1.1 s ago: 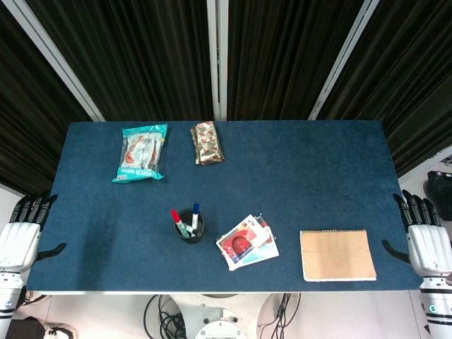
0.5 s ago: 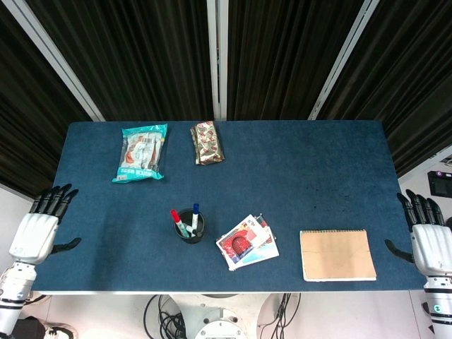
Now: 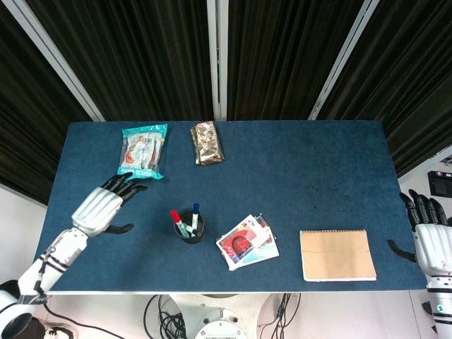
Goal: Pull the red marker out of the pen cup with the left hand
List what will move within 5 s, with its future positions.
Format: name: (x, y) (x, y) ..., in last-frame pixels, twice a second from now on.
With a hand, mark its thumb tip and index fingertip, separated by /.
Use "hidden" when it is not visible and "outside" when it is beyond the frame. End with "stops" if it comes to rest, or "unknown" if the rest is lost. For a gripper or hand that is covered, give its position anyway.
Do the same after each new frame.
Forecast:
red-capped marker: (180, 224) (180, 224) (180, 224) (180, 224) (180, 224) (180, 224) (180, 224) (181, 225) (180, 225) (168, 213) (144, 186)
left robot hand: (132, 225)/(147, 188) (160, 222)/(173, 195) (164, 222)/(174, 203) (167, 221)/(176, 205) (169, 220)/(176, 207) (172, 220)/(177, 209) (172, 220)/(176, 211) (172, 220)/(176, 212) (172, 220)/(175, 213) (159, 211)/(161, 204) (133, 188)/(134, 179)
right robot hand: (388, 241)/(401, 194) (394, 240)/(408, 193) (396, 239)/(410, 193) (395, 239)/(408, 194) (396, 239)/(408, 194) (396, 239)/(408, 195) (397, 239)/(409, 195) (398, 238)/(410, 195) (398, 238)/(410, 195) (397, 238)/(408, 195) (393, 238)/(405, 194)

